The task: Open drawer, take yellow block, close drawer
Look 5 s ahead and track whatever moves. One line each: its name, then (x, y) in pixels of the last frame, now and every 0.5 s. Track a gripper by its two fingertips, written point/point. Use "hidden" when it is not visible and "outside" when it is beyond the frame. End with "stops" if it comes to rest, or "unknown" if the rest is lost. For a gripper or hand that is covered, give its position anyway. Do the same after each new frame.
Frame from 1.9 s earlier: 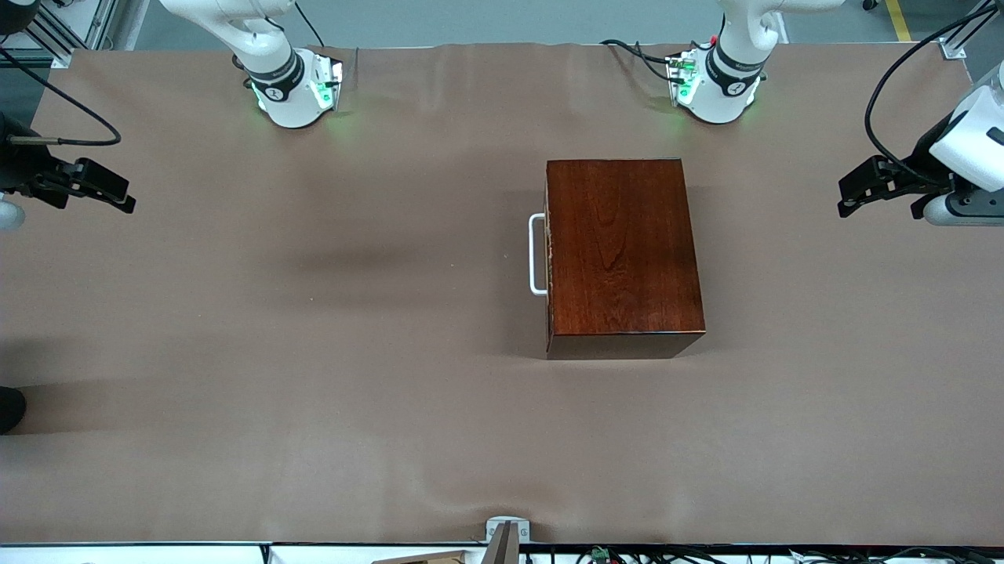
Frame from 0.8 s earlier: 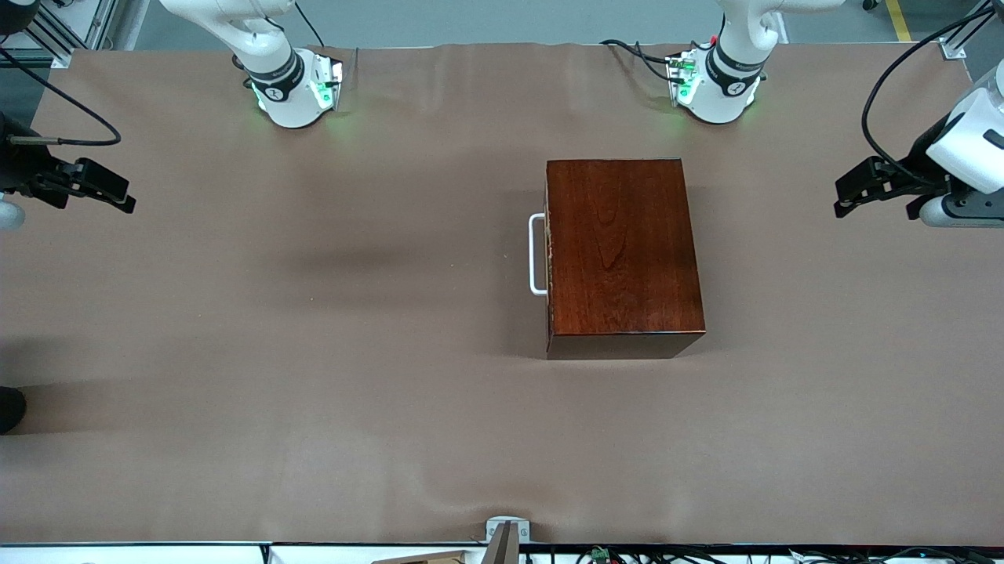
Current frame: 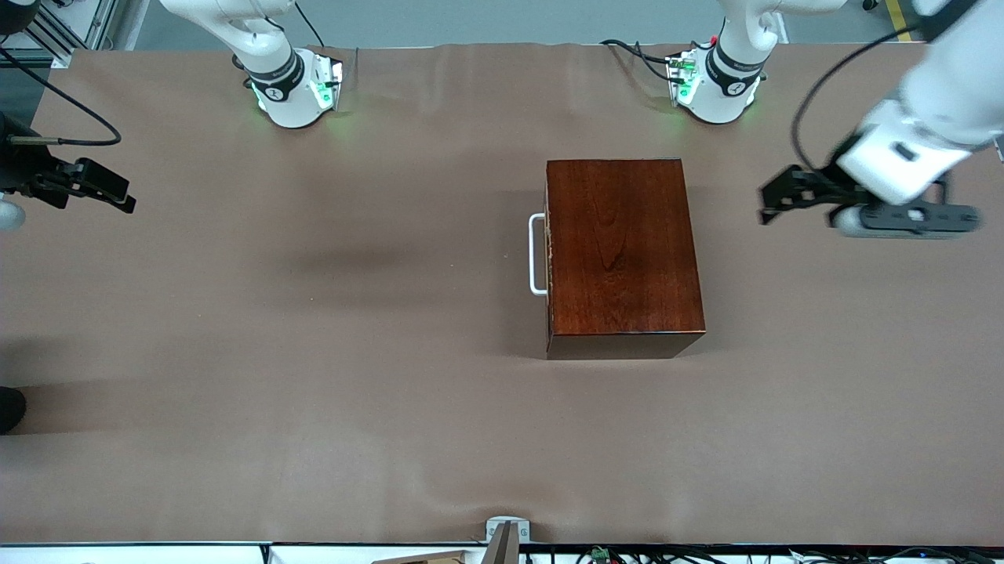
robot's left gripper: (767, 220)/(830, 222) (619, 215)/(678, 209) (502, 203)/(557, 199) (479, 208)/(529, 205) (484, 227)/(530, 224) (484, 245)/(529, 243) (489, 250)/(533, 248) (491, 251)/(535, 250) (491, 259)/(534, 258) (486, 258)/(529, 258) (473, 256)/(516, 258)

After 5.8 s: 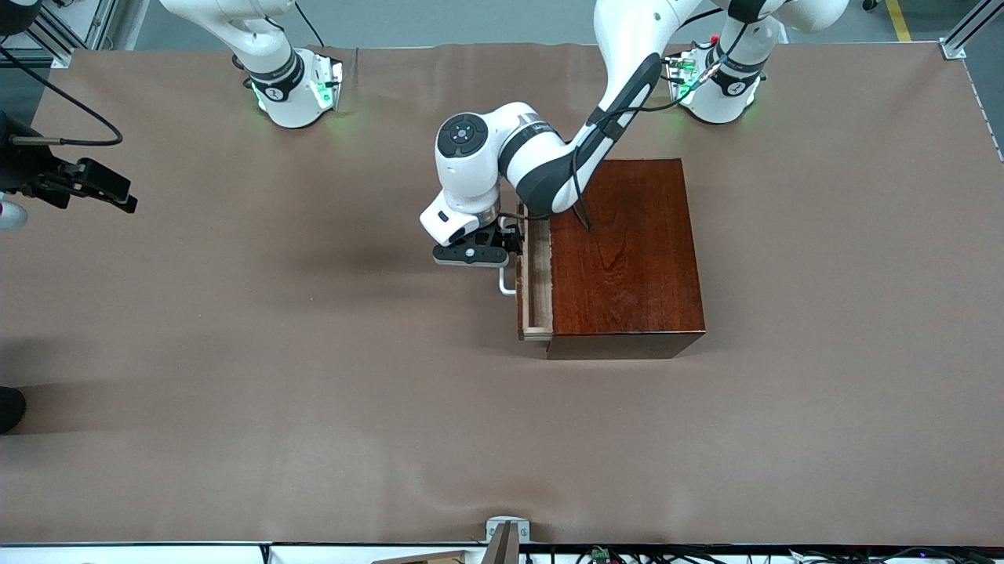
wooden drawer with white handle: (580, 257) (580, 257) (580, 257) (576, 257) (568, 257) (568, 257) (568, 257) (568, 257) (568, 257) (560, 257) (550, 257)
robot's left gripper: (460, 255)/(504, 257) (459, 255)/(502, 256) (459, 254)/(502, 256) (459, 252)/(502, 254) (446, 247)/(490, 250) (443, 247)/(487, 250) (447, 249)/(491, 252) (450, 249)/(494, 251) (451, 248)/(495, 250) (440, 250)/(484, 254) (424, 244)/(468, 250)

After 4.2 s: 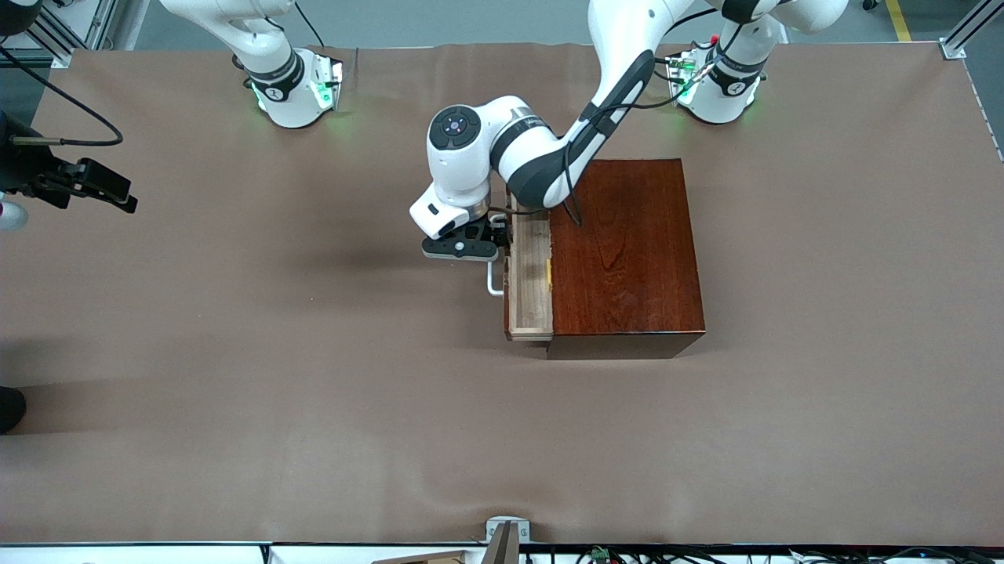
wooden drawer with white handle: (568, 257) (556, 257) (547, 257) stops
yellow block: (560, 274) (548, 274) (539, 274) stops
robot's left gripper: (448, 248)/(491, 251) (433, 248)/(477, 253) (423, 244)/(467, 250) (398, 233)/(443, 240) (399, 218)/(450, 224) (525, 212)/(587, 210) (702, 233)/(770, 236) (787, 246)/(854, 246) (823, 250)/(888, 250) stops
robot's right gripper: (70, 203)/(132, 207) (70, 203)/(132, 207) (70, 203)/(132, 207) (70, 203)/(132, 207) (70, 203)/(132, 208) (87, 223)/(147, 226) (122, 220)/(178, 234) (198, 203)/(239, 235) (307, 206)/(336, 252) (450, 239)/(465, 288) (487, 258)/(499, 305)

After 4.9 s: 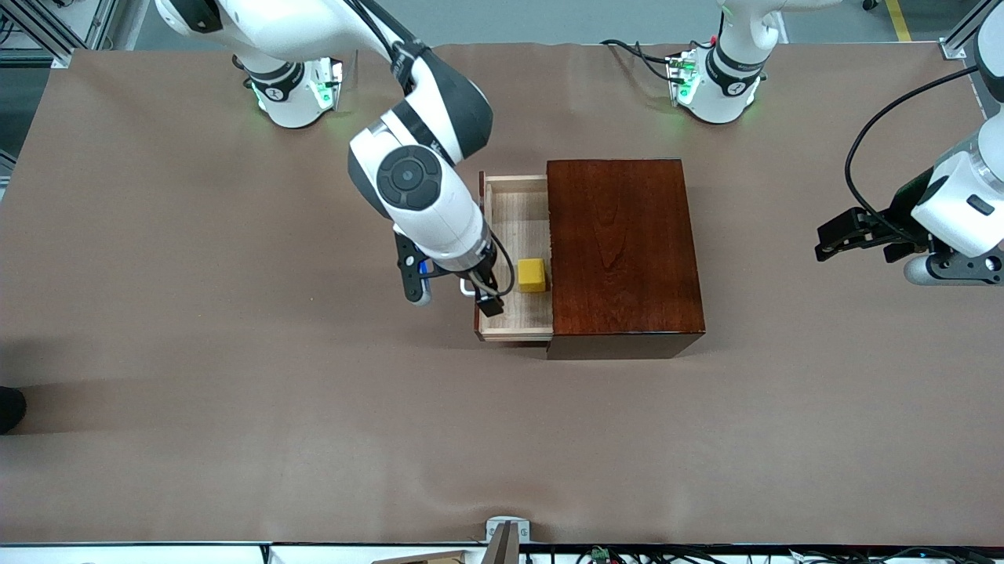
yellow block: (532, 274) (532, 274) (532, 274) (532, 274) (533, 274) (534, 274) (522, 272) (494, 265) (455, 260) (392, 261) (330, 262)
robot's left gripper: (821, 256)/(885, 257) (822, 256)/(886, 257) (824, 256)/(889, 256) (822, 255)/(887, 256) (822, 255)/(887, 256) (822, 255)/(887, 256) (822, 255)/(887, 256) (822, 255)/(887, 256) (822, 254)/(887, 255) (822, 247)/(888, 248) (784, 234)/(851, 241)
robot's right gripper: (484, 255)/(496, 302) (506, 251)/(519, 295) (517, 251)/(530, 294) (521, 256)/(533, 297) (523, 264)/(532, 294) (524, 269)/(531, 294) (516, 269)/(523, 294) (500, 261)/(507, 288) (435, 256)/(450, 283) (366, 260)/(387, 283) (313, 262)/(338, 278)

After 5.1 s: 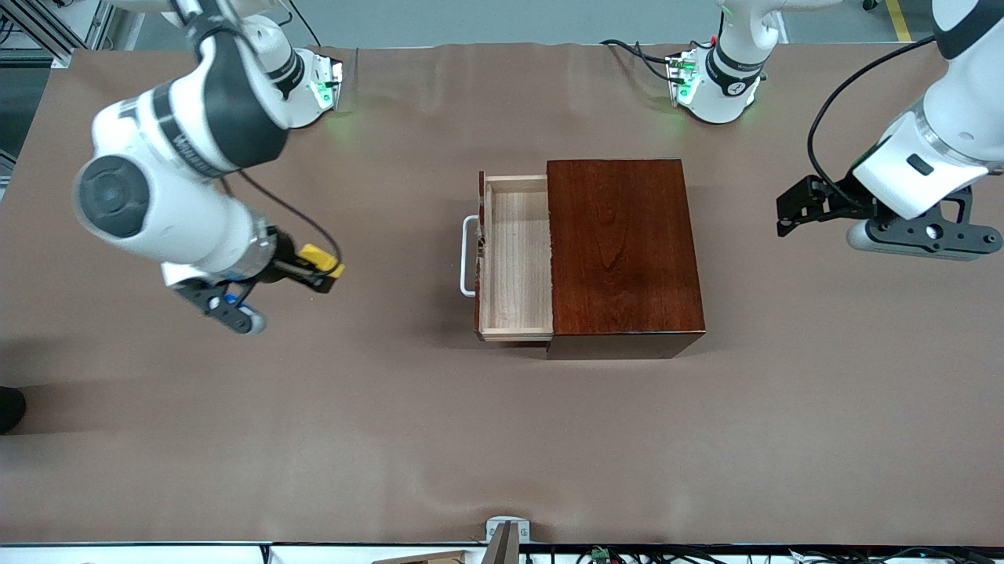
yellow block: (322, 262) (281, 296) (241, 330) (219, 353) (225, 358) stops
robot's left gripper: (781, 232)/(848, 239) (768, 224)/(835, 233) (682, 194)/(747, 212) (561, 153)/(615, 184) (508, 193)/(539, 236) (445, 207)/(460, 252) (447, 224)/(451, 267) (456, 233)/(455, 275) (460, 235)/(454, 276) (465, 237)/(461, 278) (469, 235)/(469, 277)
robot's right gripper: (303, 266)/(328, 281) (227, 292)/(256, 299) (195, 341)/(224, 341) (207, 360)/(233, 359) (212, 365)/(237, 365) (218, 363)/(241, 364) (208, 363)/(245, 364) (202, 366)/(242, 368) (193, 367)/(235, 369) (173, 361)/(217, 362) (146, 349)/(194, 351)

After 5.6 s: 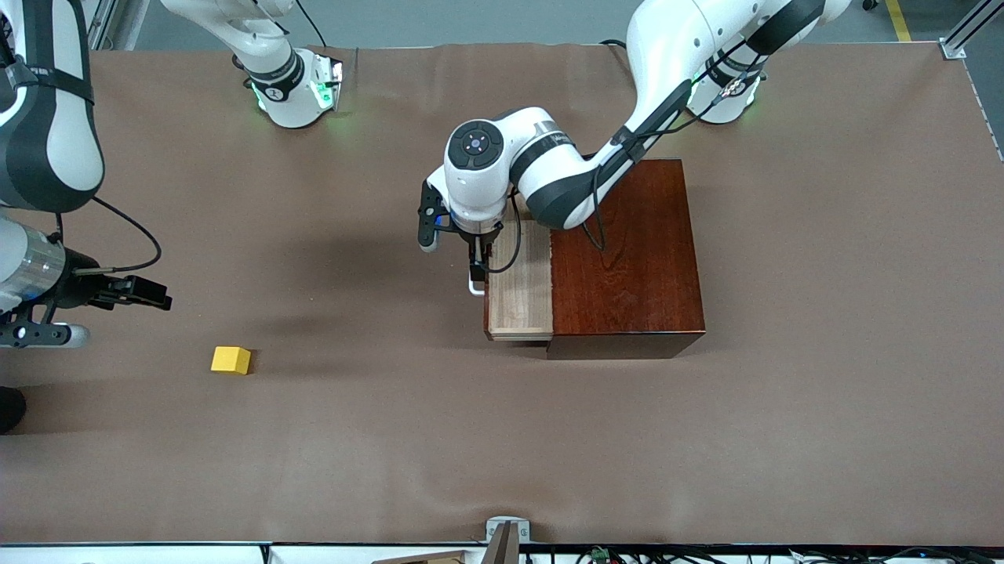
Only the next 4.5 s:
wooden drawer with white handle: (549, 257) (561, 257) (585, 257) (594, 257) (601, 257) stops
robot's left gripper: (479, 231)/(478, 273) (492, 229)/(491, 271) (516, 228)/(515, 271) (523, 227)/(522, 269) (537, 228)/(538, 271) (543, 229)/(545, 272) (521, 236)/(527, 278) (526, 239)/(548, 282) (664, 238)/(716, 277) (782, 213)/(852, 245)
robot's right gripper: (114, 304)/(166, 305) (106, 291)/(159, 291) (82, 262)/(139, 261) (74, 244)/(132, 245) stops

